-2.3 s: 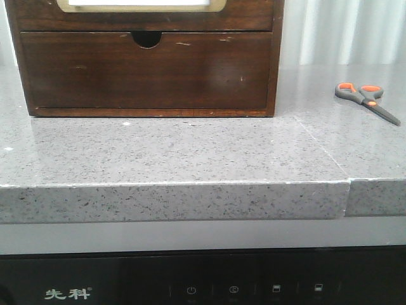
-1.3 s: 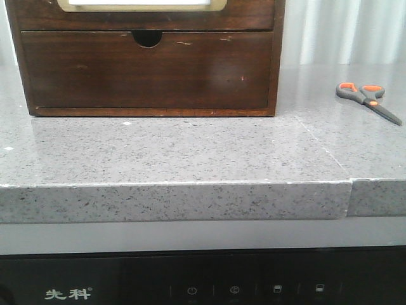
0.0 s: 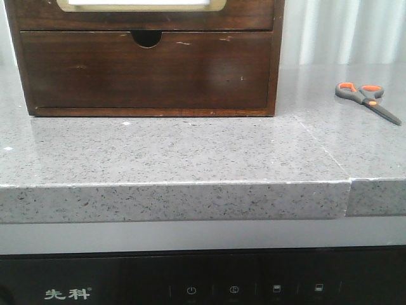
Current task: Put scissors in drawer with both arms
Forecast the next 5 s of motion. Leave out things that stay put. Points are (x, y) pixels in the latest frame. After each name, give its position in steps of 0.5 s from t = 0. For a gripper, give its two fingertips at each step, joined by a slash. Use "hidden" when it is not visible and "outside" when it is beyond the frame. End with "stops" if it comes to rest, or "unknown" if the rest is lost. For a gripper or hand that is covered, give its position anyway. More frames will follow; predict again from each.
wooden drawer with white handle: (144, 14) (144, 14) (144, 14) (144, 14) (144, 14) (144, 14) (144, 14) (145, 14) (149, 13) (154, 17) (155, 27)
left gripper: outside outside outside (18, 38)/(15, 36) (47, 32)/(44, 29) (84, 30)/(81, 27) (94, 23)/(90, 20) (86, 13)/(82, 10) (48, 9)/(44, 6) (15, 22)/(11, 15) (11, 48)/(8, 37)

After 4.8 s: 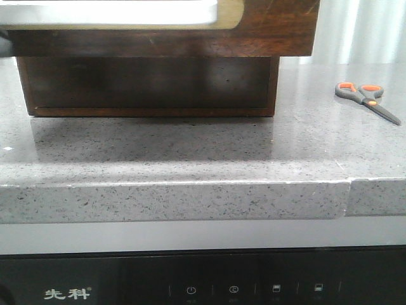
grey and orange scissors: (367, 100) (367, 100) (367, 100) (367, 100) (367, 100) (367, 100) (367, 100) (367, 100) (370, 88) hidden hidden
right gripper: outside outside outside outside outside (398, 74)/(405, 74) (366, 96)/(395, 96) (364, 107)/(383, 107) (376, 95)/(389, 97) outside outside

